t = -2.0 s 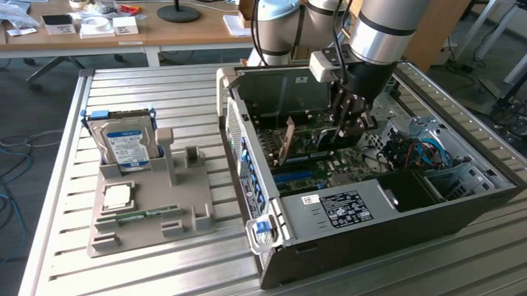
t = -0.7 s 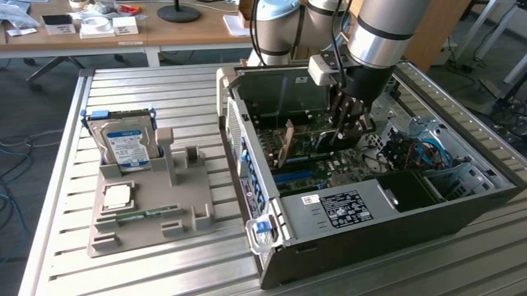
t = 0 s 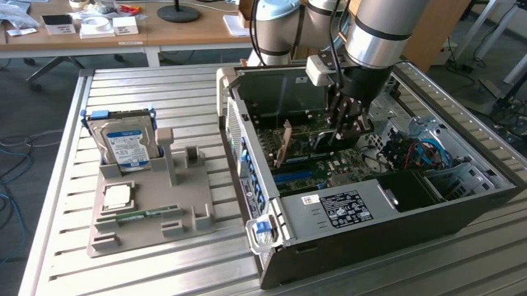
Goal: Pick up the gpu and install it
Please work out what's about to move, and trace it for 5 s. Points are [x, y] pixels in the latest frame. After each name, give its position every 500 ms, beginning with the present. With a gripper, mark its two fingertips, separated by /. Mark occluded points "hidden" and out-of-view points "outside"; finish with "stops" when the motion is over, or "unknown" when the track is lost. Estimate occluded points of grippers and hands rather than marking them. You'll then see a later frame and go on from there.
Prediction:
graphics card with metal bracket: [315, 145] [315, 146] [314, 146] [314, 146] [313, 146] [312, 146] [310, 148] [309, 149] [308, 150] stops
gripper: [330, 136]/[334, 142] [330, 136]/[334, 142] [329, 136]/[333, 142] [329, 136]/[333, 142] [329, 136]/[333, 143] [328, 136]/[331, 143] [327, 138]/[330, 145] [326, 140]/[329, 147] [324, 140]/[328, 147] [322, 142]/[325, 149] [320, 144]/[324, 151]

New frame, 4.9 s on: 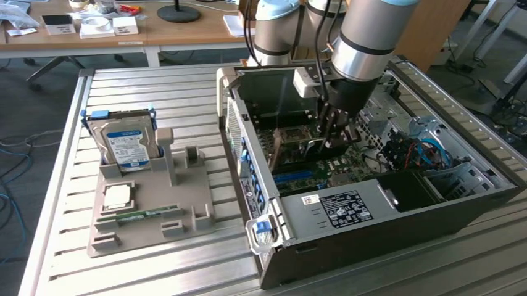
graphics card with metal bracket: [306, 152] [305, 153] [304, 154] [304, 155] [303, 155] [302, 155] [301, 156] [300, 157] stops
gripper: [320, 143]/[324, 150] [320, 144]/[323, 151] [320, 144]/[323, 151] [319, 145]/[323, 152] [319, 146]/[322, 153] [318, 146]/[321, 153] [316, 147]/[320, 154] [315, 148]/[318, 155] stops

